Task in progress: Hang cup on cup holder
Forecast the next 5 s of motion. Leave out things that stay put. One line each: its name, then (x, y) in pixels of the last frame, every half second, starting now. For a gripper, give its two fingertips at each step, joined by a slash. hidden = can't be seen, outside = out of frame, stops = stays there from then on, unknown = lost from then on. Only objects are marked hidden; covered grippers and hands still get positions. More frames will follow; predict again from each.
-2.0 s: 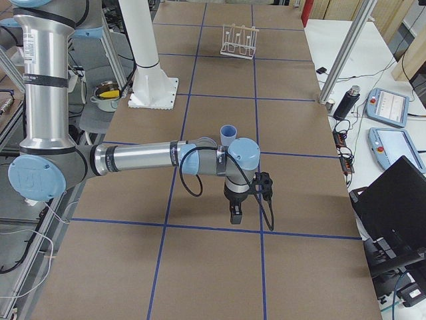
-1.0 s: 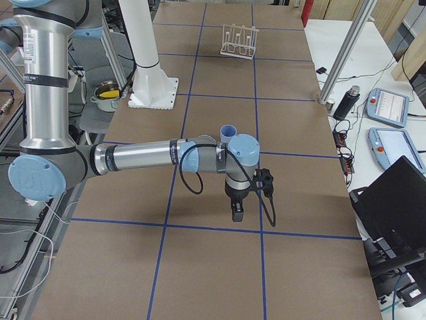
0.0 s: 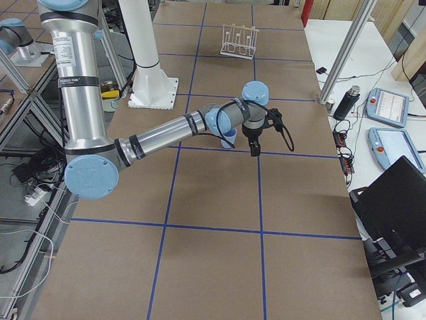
light blue cup: (228, 137) (228, 137) (228, 137) (228, 137) hidden hidden hidden hidden hidden hidden (230, 49)
robot's left gripper: outside outside outside outside outside outside outside outside/(248, 0) (251, 7)/(252, 8) (249, 12)/(250, 9) (245, 15)/(248, 8)
robot's right gripper: (248, 138)/(254, 156) (240, 125)/(243, 141) (235, 129)/(238, 145) (231, 129)/(234, 145) (229, 132)/(232, 147) (230, 138)/(230, 140) (230, 125)/(230, 126) (239, 98)/(240, 99) (241, 80)/(241, 81) (238, 67)/(238, 68) (232, 58)/(233, 59)

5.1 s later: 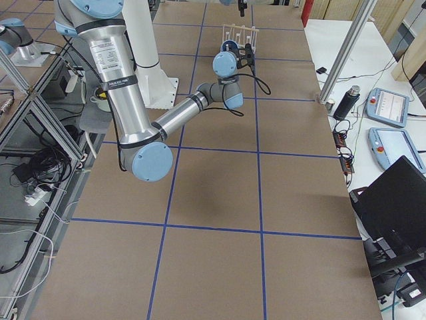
light blue cup: (230, 49) (225, 40) (220, 30) (216, 28) (213, 25) stops
robot's left gripper: (245, 16)/(247, 8) (239, 21)/(242, 9) (231, 19)/(235, 2) (221, 24)/(227, 6) (214, 26)/(220, 8) (212, 27)/(218, 8) (212, 28)/(218, 10) (212, 28)/(217, 12) stops
robot's right gripper: (232, 57)/(232, 58) (227, 50)/(227, 51) (221, 39)/(221, 40) (216, 34)/(216, 35) (215, 34)/(215, 35) (214, 35)/(214, 36) (212, 35)/(212, 35) (211, 35)/(211, 36) (211, 35)/(211, 36) (211, 32)/(213, 37) (210, 27)/(216, 44)

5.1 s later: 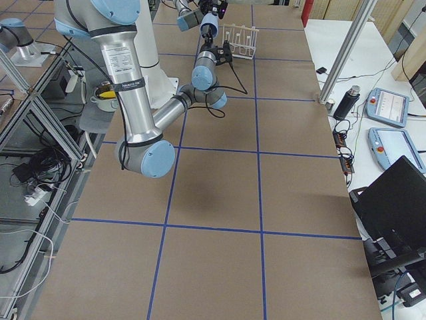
light blue cup: (210, 25) (215, 26) (224, 24) (237, 20) (250, 16) (251, 18) (251, 20) (250, 22) (251, 26) (251, 30) (249, 34)
robot's left gripper: (211, 27)/(216, 14) (213, 27)/(216, 14) (232, 26)/(234, 16) (249, 20)/(251, 15) (256, 9)/(256, 9) (255, 2)/(254, 6) (255, 8)/(253, 13) (256, 14)/(254, 20) (257, 19)/(255, 25) (257, 21)/(255, 27) (256, 25)/(253, 30)
robot's right gripper: (210, 27)/(216, 45) (218, 40)/(223, 59) (239, 69)/(245, 88) (269, 103)/(276, 122) (290, 146)/(301, 163) (279, 172)/(289, 190) (263, 182)/(272, 202) (257, 184)/(264, 204) (256, 184)/(263, 205) stops

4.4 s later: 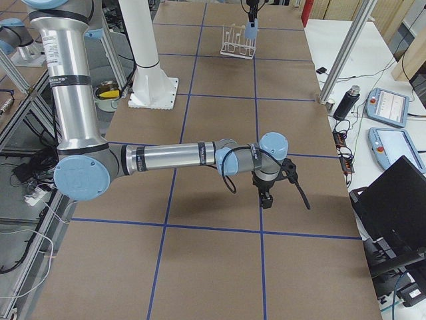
light blue cup: (251, 29) (250, 33) (248, 37) (247, 45) stops
robot's left gripper: (257, 21)/(255, 26) (256, 23)/(254, 29) (255, 27)/(252, 33) (255, 24)/(252, 32) (259, 13)/(257, 22) outside/(257, 1) outside outside outside stops
robot's right gripper: (255, 185)/(262, 205) (255, 184)/(261, 205) (254, 183)/(260, 203) (251, 186)/(258, 207) (251, 193)/(256, 213) (251, 194)/(256, 215) (249, 197)/(252, 219) (246, 194)/(248, 217) stops

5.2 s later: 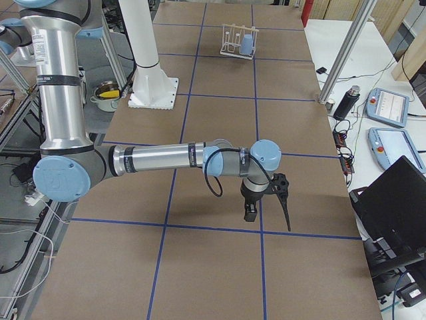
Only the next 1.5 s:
robot's right gripper: (245, 195)/(247, 218) (244, 196)/(245, 219) (240, 199)/(241, 222) (234, 204)/(233, 227)

